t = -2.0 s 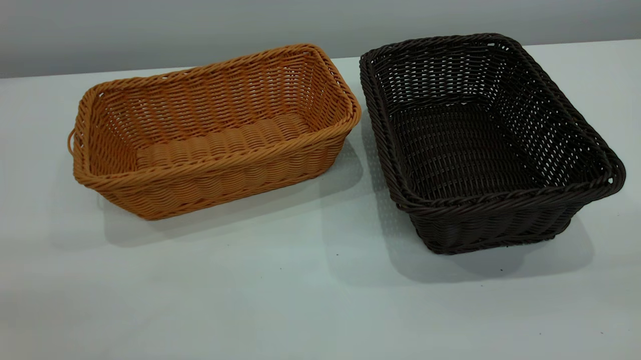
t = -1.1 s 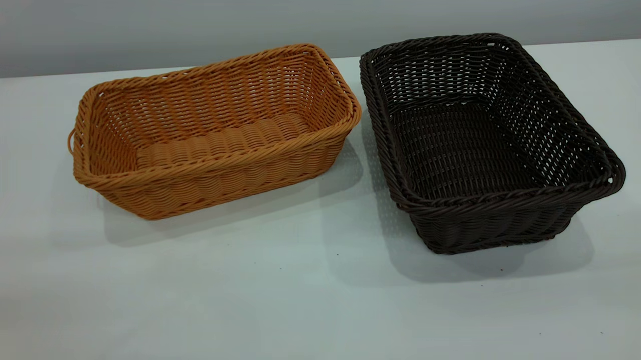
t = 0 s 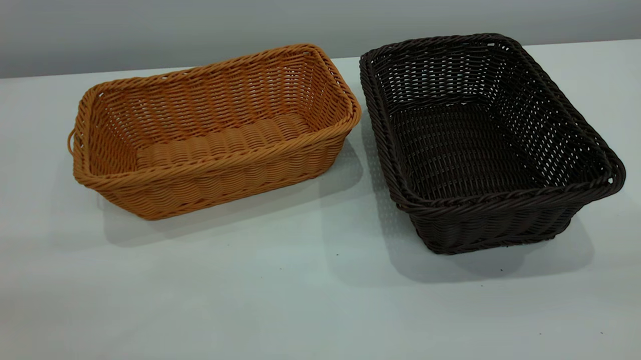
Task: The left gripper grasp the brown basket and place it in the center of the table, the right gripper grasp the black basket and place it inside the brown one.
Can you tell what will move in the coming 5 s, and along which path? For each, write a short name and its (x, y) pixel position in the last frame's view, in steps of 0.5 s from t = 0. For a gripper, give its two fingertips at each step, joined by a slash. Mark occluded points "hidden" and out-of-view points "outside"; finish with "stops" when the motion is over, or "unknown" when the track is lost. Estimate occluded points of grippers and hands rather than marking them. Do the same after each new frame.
robot's left gripper: outside outside outside outside outside (60, 46)/(76, 79) (91, 47)/(110, 77) stops
robot's right gripper: outside outside outside outside outside outside outside (545, 96)/(562, 133) (492, 180)/(508, 212) (497, 195)/(510, 225) (487, 203)/(499, 231)

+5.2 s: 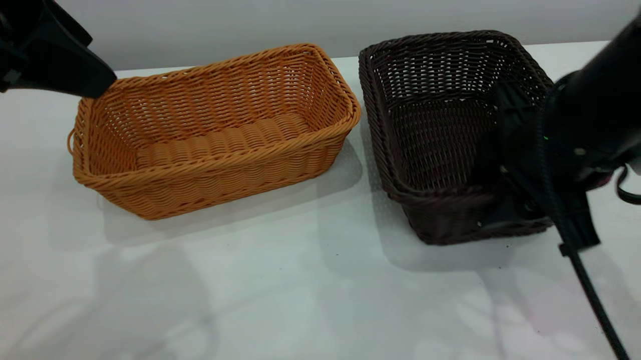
brown wicker basket: (217, 132) (217, 132) (217, 132) (216, 132) (215, 132) (208, 133) (192, 135) stops
black wicker basket: (477, 137) (474, 134) (474, 135) (468, 123) (462, 111) (453, 97) (443, 80) (469, 59) (482, 56) stops
robot's left gripper: (90, 58)/(108, 88) (89, 64)/(105, 94) (88, 70)/(104, 99) (88, 69)/(104, 98) (89, 69)/(105, 98) (89, 69)/(105, 98) (91, 69)/(108, 97) (123, 122)/(136, 150) (148, 161)/(156, 190) (176, 131)/(185, 157) (182, 164)/(189, 189)
robot's right gripper: (471, 198)/(483, 225) (478, 213)/(486, 232) (476, 219)/(485, 237) (472, 209)/(481, 228) (469, 176)/(478, 196) (470, 159)/(475, 170) (471, 155)/(476, 166) (530, 121)/(536, 132) (550, 125)/(558, 136) (550, 126)/(558, 136) (550, 121)/(558, 131)

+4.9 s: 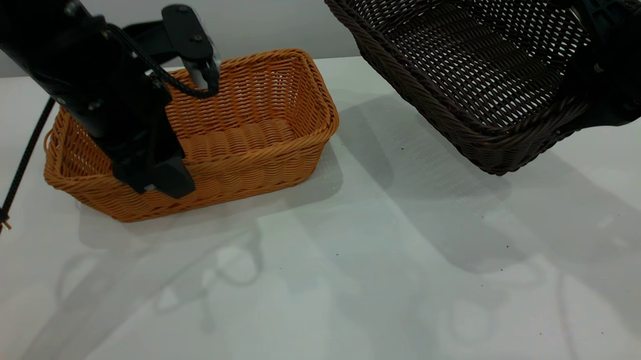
brown wicker basket: (192, 135) (194, 138) (203, 151) (236, 164) (269, 177) (302, 190) stops
black wicker basket: (480, 53) (481, 48) (501, 23) (498, 21) (496, 20) (493, 18) (491, 18) (482, 15) (429, 13) (355, 65) (305, 101)
robot's left gripper: (180, 164)/(186, 190) (192, 190)/(198, 209) (210, 220)/(211, 227) (256, 261)/(255, 269) (287, 276)/(287, 285) (286, 272)/(285, 298) (298, 212)/(299, 253) (289, 81)/(296, 126) outside outside outside
robot's right gripper: (550, 121)/(558, 131) (550, 120)/(558, 131) (571, 83)/(579, 93) (568, 67)/(577, 77) (568, 72)/(576, 81) (567, 72)/(576, 81) (567, 72)/(576, 81) (566, 70)/(575, 79) (553, 4)/(564, 11) (525, 38)/(538, 44) (434, 115)/(445, 120)

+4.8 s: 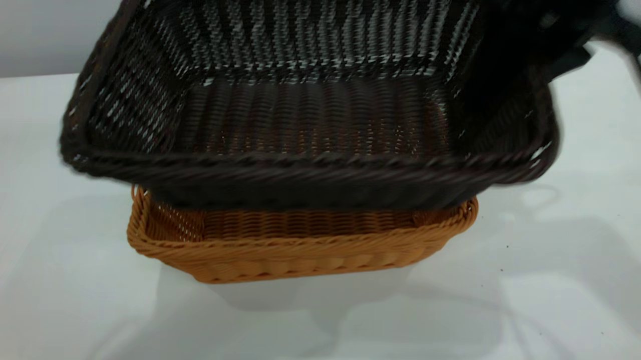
black wicker basket: (311, 96) (297, 108) (283, 120) (277, 129) (291, 132) (293, 147) (296, 155) stops
robot's right gripper: (469, 99)/(481, 104) (414, 116)/(425, 120) (420, 138)/(430, 141) (415, 137)/(425, 140) (420, 133)/(430, 135) (421, 148)/(431, 151) (415, 147)/(435, 153) (416, 121)/(463, 131) (471, 2)/(509, 8) outside outside

